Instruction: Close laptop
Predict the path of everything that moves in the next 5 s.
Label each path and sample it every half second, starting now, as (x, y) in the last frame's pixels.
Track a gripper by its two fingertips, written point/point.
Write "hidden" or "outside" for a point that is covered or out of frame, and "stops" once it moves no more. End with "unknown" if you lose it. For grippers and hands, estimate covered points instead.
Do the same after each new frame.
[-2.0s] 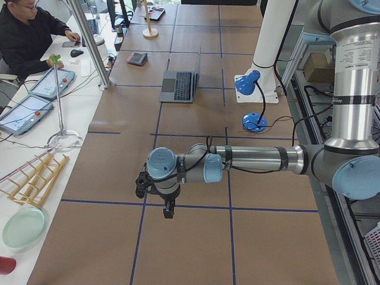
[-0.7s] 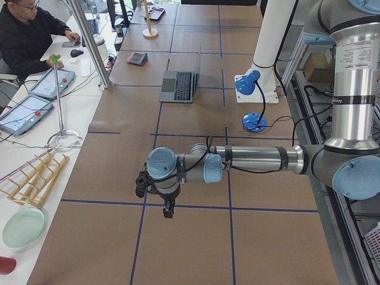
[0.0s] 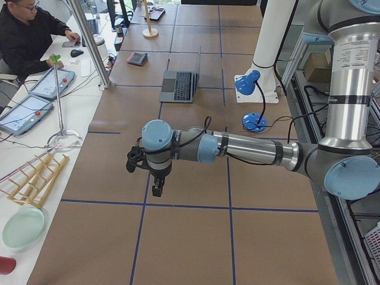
left gripper: (157, 197)/(157, 194) (170, 145)/(170, 142) (184, 94)/(184, 92) (202, 73)/(202, 71) (213, 72)/(213, 70) (218, 72)/(218, 71) (210, 72)/(210, 70) (203, 71)/(203, 70) (193, 73)/(193, 72) (183, 76)/(183, 75) (175, 81)/(175, 79)
right gripper: outside outside outside (194, 20)/(194, 18) (202, 31)/(202, 30) (209, 41)/(209, 40) (205, 43)/(205, 41) (202, 45)/(202, 43) (195, 47)/(195, 45) (186, 49)/(186, 47) (179, 51)/(179, 49)

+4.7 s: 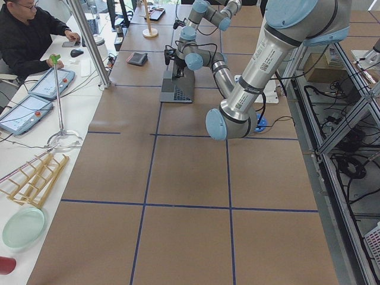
left gripper: (178, 78)/(178, 76) (173, 85)/(173, 83) (169, 91)/(169, 90) (164, 98)/(164, 96) (159, 102)/(159, 100) (154, 106)/(154, 103) (150, 129)/(150, 127) (147, 180)/(146, 177) (148, 210)/(147, 207) (154, 215)/(154, 212) (155, 212)/(155, 209)
right gripper: (182, 50)/(182, 48) (177, 52)/(177, 50) (172, 53)/(172, 51) (169, 53)/(169, 51) (170, 44)/(170, 42) (171, 35)/(171, 33) (172, 30)/(172, 28) outside outside outside outside

